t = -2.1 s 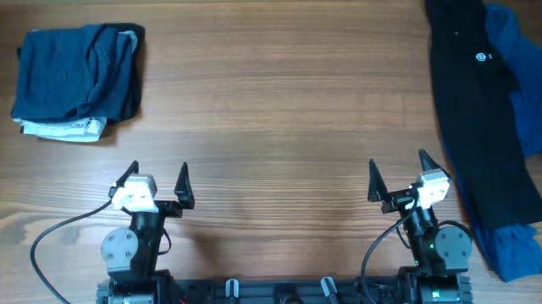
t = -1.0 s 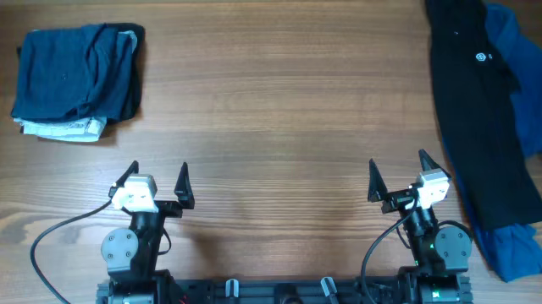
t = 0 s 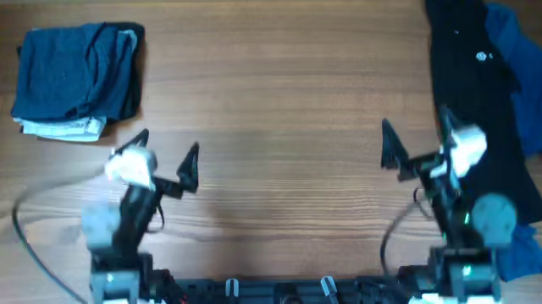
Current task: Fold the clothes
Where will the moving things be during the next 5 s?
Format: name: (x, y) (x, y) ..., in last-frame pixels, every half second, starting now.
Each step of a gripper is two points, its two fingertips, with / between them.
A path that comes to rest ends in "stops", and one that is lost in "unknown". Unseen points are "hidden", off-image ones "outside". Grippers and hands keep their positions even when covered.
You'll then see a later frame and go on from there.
black shirt: (481, 117) (481, 117) (481, 117) (481, 117) (460, 98) (318, 103) (316, 122) (315, 138) (317, 139) (307, 109) (288, 85)
robot's left gripper: (149, 129)/(195, 142) (171, 79)/(206, 76) (177, 82)/(210, 80) (186, 84)/(219, 82) (187, 81)/(221, 79) (161, 67)/(197, 65) (223, 110)/(254, 111) (237, 132)/(265, 138) (278, 153)/(278, 153) (254, 21)/(254, 21) outside
robot's right gripper: (386, 116)/(439, 101) (383, 53)/(421, 51) (488, 56)/(513, 78) (475, 81)/(493, 98) (490, 40)/(491, 41) (325, 72)/(326, 72) (365, 81)/(405, 85) (373, 81)/(415, 85) (375, 85)/(414, 88) (366, 71)/(397, 73) (331, 100)/(361, 98)

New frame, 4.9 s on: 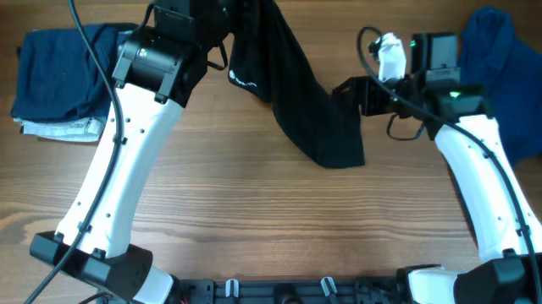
black shirt: (290, 87) (279, 78) (275, 80) (273, 81) (292, 78) (295, 133) (298, 116) stops
robot's left gripper: outside outside outside outside (166, 11)/(166, 11) (176, 60)/(176, 60) (185, 55)/(228, 53) (196, 120)/(235, 124) (221, 132)/(221, 132) (220, 105)/(220, 105) (216, 104)/(225, 105)
robot's right gripper: (335, 93)/(364, 90) (326, 129)/(353, 130) (314, 150)/(331, 151) (313, 152)/(314, 152) (437, 100)/(437, 100) (428, 117)/(428, 117) (392, 78)/(392, 78) (391, 79)/(392, 79) (387, 81)/(394, 83) (393, 95)/(410, 101) (388, 113)/(403, 118)

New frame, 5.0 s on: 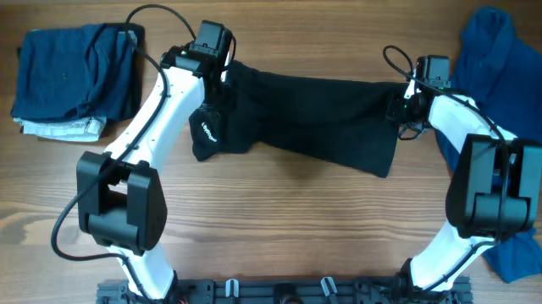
black shirt: (295, 114) (295, 114) (296, 114) (299, 113) (303, 112) (303, 112) (303, 113) (304, 113) (305, 112) (305, 112) (307, 116)
robot's left gripper: (216, 104)/(225, 105) (210, 118)/(220, 118) (206, 118)/(215, 119) (206, 117)/(215, 118) (206, 116)/(215, 117) (206, 115)/(216, 115) (207, 113)/(216, 114) (212, 120)/(214, 120) (214, 129)/(227, 129) (233, 128)/(233, 128) (166, 38)/(166, 38)
robot's right gripper: (388, 113)/(403, 118) (394, 111)/(402, 114) (394, 111)/(404, 114) (403, 108)/(416, 111) (420, 100)/(431, 103) (411, 108)/(420, 110) (413, 110)/(414, 111) (430, 79)/(430, 79) (429, 78)/(429, 78) (429, 79)/(429, 79) (471, 69)/(471, 70)

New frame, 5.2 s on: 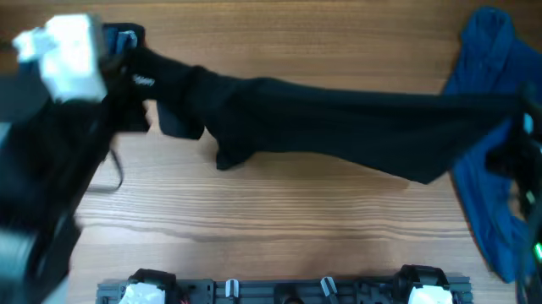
black shirt: (309, 118) (277, 186) (298, 138) (288, 127) (288, 129) (288, 132) (288, 132) (288, 132) (288, 132) (288, 132) (290, 126)
robot's left gripper: (131, 52)/(131, 52) (67, 112)/(67, 112) (170, 19)/(170, 19) outside (208, 10)/(226, 8) (199, 56)/(236, 52) (170, 120)/(214, 103) (198, 211)/(216, 190) (204, 237)/(211, 215) (208, 220)/(208, 220) (197, 199)/(197, 199)
robot's right gripper: (525, 99)/(525, 100) outside (448, 58)/(449, 58) (409, 46)/(409, 46) (385, 44)/(395, 46) (387, 43)/(426, 55) (398, 123)/(436, 145) (394, 179)/(411, 206) (394, 191)/(400, 204) (397, 198)/(397, 198) (403, 196)/(403, 196)

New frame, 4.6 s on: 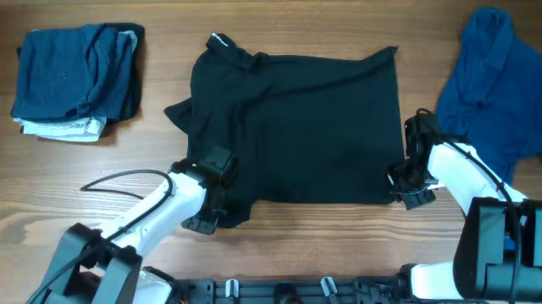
black shirt: (288, 132) (290, 125) (290, 115) (290, 107) stops
robot's left gripper: (208, 220)/(208, 220) (196, 193)/(196, 192) (194, 133)/(194, 133) (200, 122)/(200, 122) (193, 122)/(214, 91) (172, 39)/(215, 17) (208, 25)/outside (217, 49)/(226, 23) (221, 44)/(223, 39) (218, 24)/(218, 24) (224, 30)/(224, 30)
robot's right gripper: (397, 199)/(397, 200) (403, 187)/(403, 188) (402, 159)/(402, 159) (398, 141)/(398, 141) (393, 119)/(410, 134) (401, 49)/(436, 62) (395, 38)/(412, 55) (392, 44)/(409, 60) (394, 46)/(411, 61) (394, 45)/(411, 61) (389, 45)/(402, 62)

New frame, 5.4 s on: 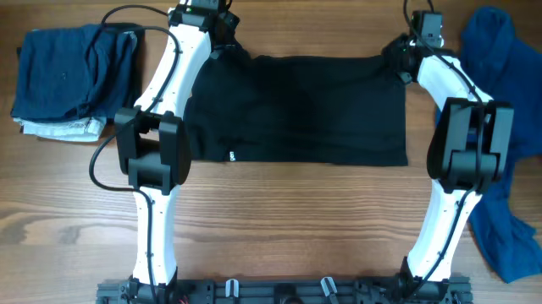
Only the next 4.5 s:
black shirt: (289, 107) (289, 108) (289, 115) (286, 124) (285, 123) (285, 122) (285, 122) (285, 123) (303, 123) (294, 123)
robot's left gripper: (225, 34)/(225, 34) (222, 33)/(222, 33) (210, 55)/(210, 55) (197, 89)/(197, 89) (184, 96)/(198, 87) (144, 81)/(179, 57) (133, 81)/(168, 53) stops
robot's right gripper: (390, 52)/(396, 61) (395, 58)/(395, 58) (412, 67)/(412, 67) (408, 100)/(408, 100) (396, 98)/(422, 113) (390, 107)/(427, 107) (380, 130)/(407, 131) (395, 131)/(395, 131) (425, 113)/(426, 113) (366, 116)/(367, 116)

